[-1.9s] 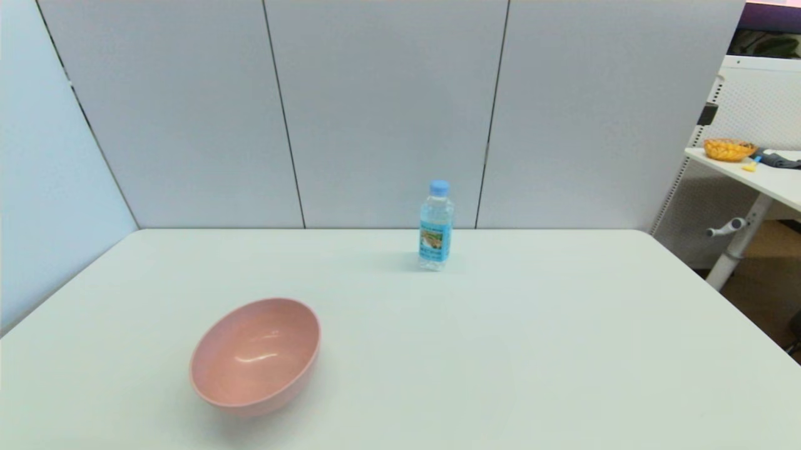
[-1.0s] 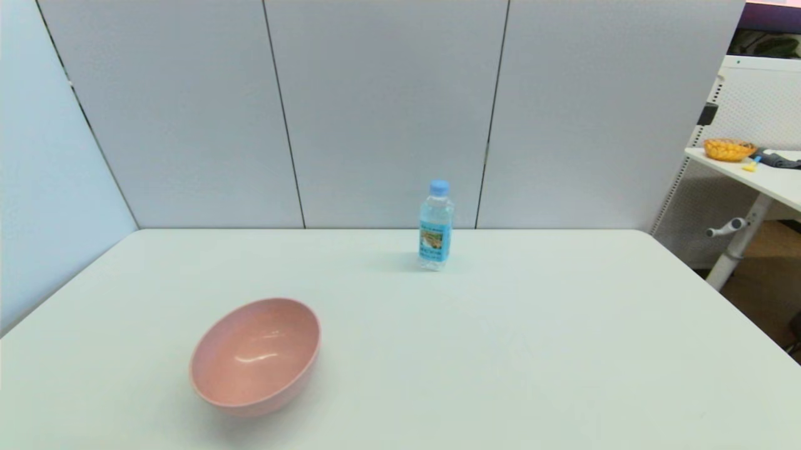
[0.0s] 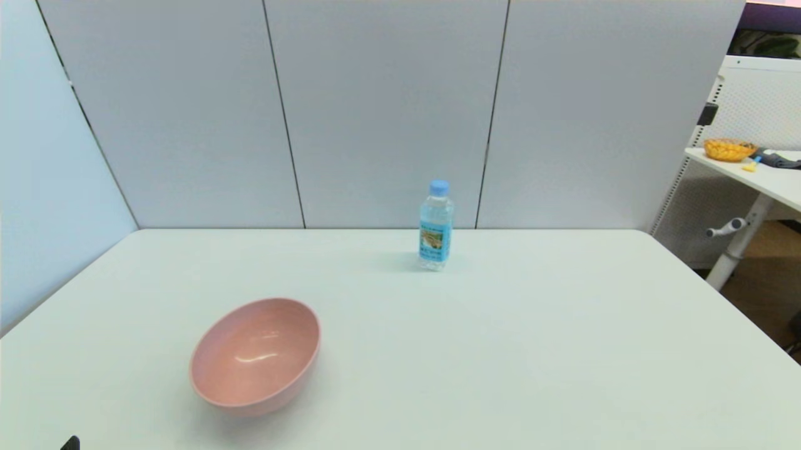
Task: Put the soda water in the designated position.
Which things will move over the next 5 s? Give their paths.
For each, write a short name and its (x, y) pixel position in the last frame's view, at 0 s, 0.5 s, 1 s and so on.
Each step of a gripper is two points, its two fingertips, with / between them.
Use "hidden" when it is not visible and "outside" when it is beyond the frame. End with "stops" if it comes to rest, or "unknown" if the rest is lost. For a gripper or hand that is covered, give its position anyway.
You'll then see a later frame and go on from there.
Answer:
robot's left gripper: outside (28, 319)/(129, 354) (168, 229)/(230, 263) (300, 205)/(344, 239) (370, 208)/(410, 241) (403, 212)/(443, 240) (413, 215)/(457, 238) (415, 208)/(461, 227) (423, 207)/(469, 225) stops

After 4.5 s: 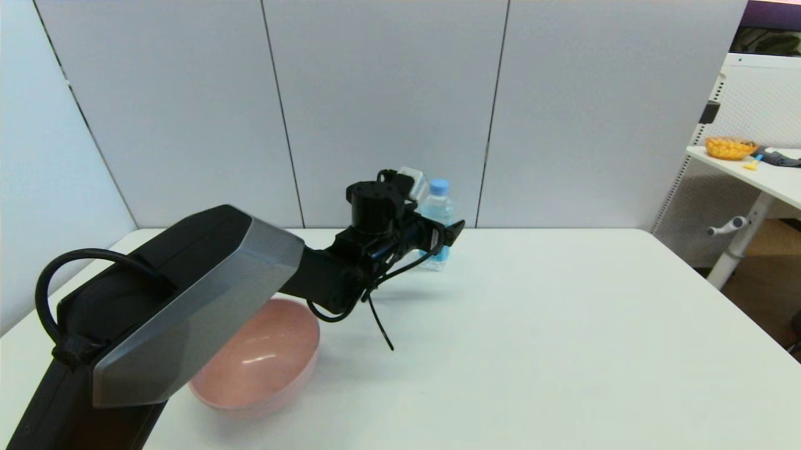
clear soda water bottle with blue cap and label: (436, 226) (436, 226) (436, 225) (436, 225) (436, 225) (435, 225) (434, 223) (429, 215) (400, 196) (341, 181) (270, 172)
robot's left gripper: (422, 206)/(468, 223) (424, 206)/(469, 222) (420, 203)/(466, 217) (422, 205)/(469, 217) (422, 206)/(469, 218) (425, 206)/(466, 216) (434, 209)/(456, 214) (434, 204)/(456, 209) (404, 183)/(427, 189) (335, 161)/(360, 167) (262, 150)/(288, 155)

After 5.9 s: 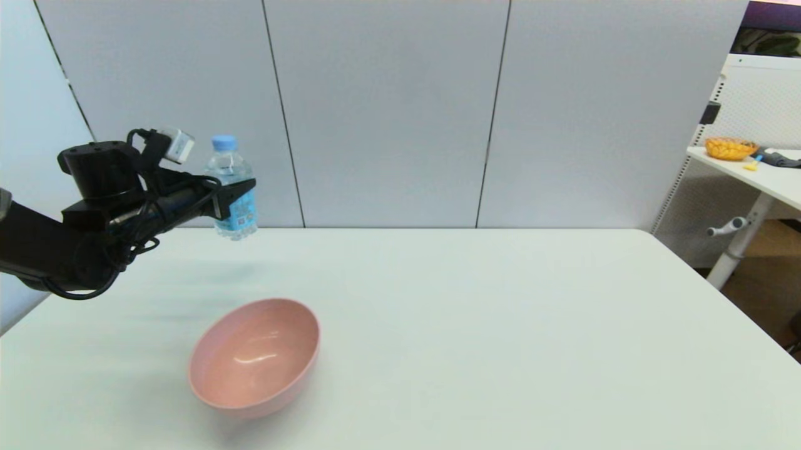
clear soda water bottle with blue cap and label: (232, 189) (254, 205) (269, 216) (284, 227) (294, 236) (292, 241) (288, 244) (284, 246) stops
robot's left gripper: (236, 173)/(256, 179) (266, 189)/(280, 199) (273, 198)/(286, 208) (299, 210)/(311, 221) (306, 217)/(318, 229) (306, 224)/(317, 236) (300, 226)/(311, 237) (296, 229)/(308, 241) (292, 232)/(304, 243) (291, 231)/(303, 242) (288, 226)/(307, 245)

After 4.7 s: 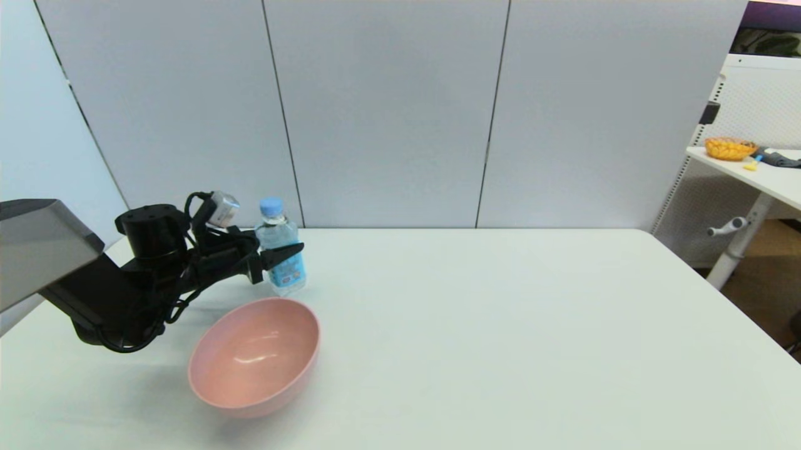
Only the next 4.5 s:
robot's left gripper: (290, 229)/(305, 244) (283, 221)/(305, 242) (251, 186)/(279, 208) (147, 128)/(200, 150) outside/(50, 240) outside outside outside stops

